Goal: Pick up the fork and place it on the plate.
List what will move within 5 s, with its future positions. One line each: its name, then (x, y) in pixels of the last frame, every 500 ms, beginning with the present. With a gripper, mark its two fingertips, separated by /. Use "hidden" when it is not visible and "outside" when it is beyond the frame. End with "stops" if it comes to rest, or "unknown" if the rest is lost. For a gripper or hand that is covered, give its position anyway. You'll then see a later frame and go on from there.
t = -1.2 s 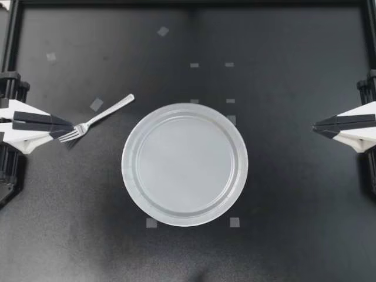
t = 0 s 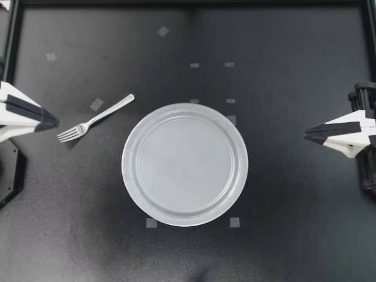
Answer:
silver fork: (95, 119) (95, 119) (95, 119) (95, 119) (95, 119) (95, 119) (95, 119) (98, 120) (114, 121) (129, 123) (146, 124)
robot's left gripper: (49, 121)/(49, 122) (47, 113)/(49, 141) (42, 107)/(53, 130) (75, 106)/(85, 127) (84, 104)/(93, 124) (87, 105)/(96, 125) (88, 108)/(97, 128) (87, 114)/(93, 127) (93, 118)/(94, 119) (117, 99)/(118, 100) (141, 129)/(142, 130)
robot's right gripper: (313, 131)/(313, 131) (315, 131)/(315, 131) (314, 132)/(314, 132) (313, 135)/(313, 135) (314, 135)/(314, 135) (314, 135)/(314, 135) (314, 135)/(314, 135) (314, 136)/(314, 135) (314, 135)/(314, 135) (301, 106)/(301, 102) (260, 96)/(269, 59)

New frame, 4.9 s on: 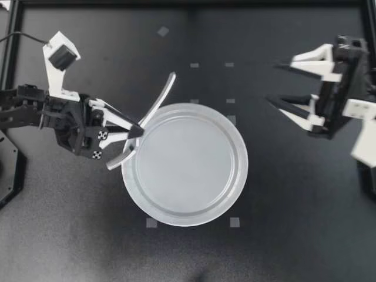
silver fork: (142, 124) (161, 122) (168, 121) (169, 123) (167, 126) (179, 129) (211, 132) (244, 151) (258, 162) (258, 165) (261, 165)
robot's left gripper: (136, 127)/(137, 128) (159, 127)/(159, 127) (163, 126)/(163, 126) (164, 128)/(165, 128) (161, 127)/(163, 130) (144, 105)/(156, 127) (83, 88)/(87, 137) (107, 108)/(110, 153) stops
robot's right gripper: (270, 98)/(281, 55) (220, 66)/(231, 53) (193, 75)/(203, 66) (188, 78)/(189, 77) (186, 80)/(187, 79) (190, 90)/(191, 87) (251, 133)/(251, 127) (278, 171)/(279, 166) (297, 181)/(298, 176) (293, 177)/(294, 172) (301, 171)/(302, 166)

